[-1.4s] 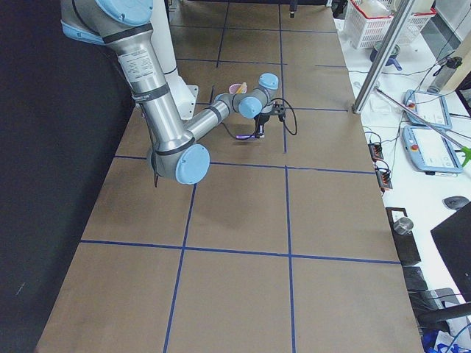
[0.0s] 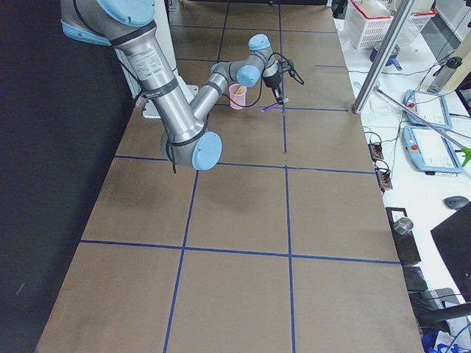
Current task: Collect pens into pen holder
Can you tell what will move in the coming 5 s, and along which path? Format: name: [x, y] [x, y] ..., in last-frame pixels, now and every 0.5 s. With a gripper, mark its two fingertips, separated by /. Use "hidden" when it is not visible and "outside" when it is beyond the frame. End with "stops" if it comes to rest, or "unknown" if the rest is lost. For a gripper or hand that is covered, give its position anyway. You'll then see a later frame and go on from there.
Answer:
purple marker pen: [275, 105] [268, 84] [259, 74] [247, 74] [243, 78] [242, 83] [240, 88] [238, 93] stops
robot's left gripper: [272, 2]/[269, 7] [271, 2]/[268, 8] [270, 2]/[267, 8] [270, 2]/[267, 8] [270, 2]/[267, 8] [270, 1]/[267, 7] [270, 1]/[267, 7] [271, 1]/[268, 6] outside/[264, 4] outside/[256, 1] outside
robot's right gripper: [283, 97]/[283, 99] [278, 79]/[279, 81] [261, 68]/[262, 70] [248, 69]/[249, 70] [247, 76]/[247, 78] [246, 77]/[247, 79] [246, 72]/[250, 81] [260, 74]/[264, 85] [281, 97]/[287, 110] [295, 133]/[302, 149] [296, 181]/[306, 201]

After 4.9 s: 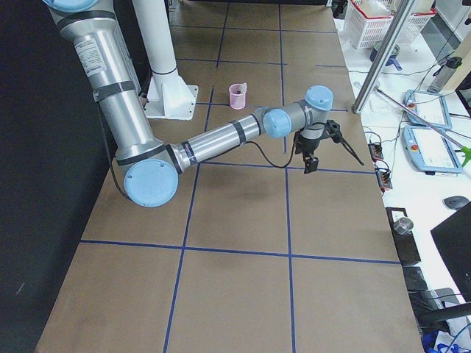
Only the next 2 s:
robot's right gripper: [297, 171]/[306, 190] [285, 217]/[295, 241] [260, 236]/[267, 263] [249, 235]/[255, 262] [248, 235]/[254, 261]

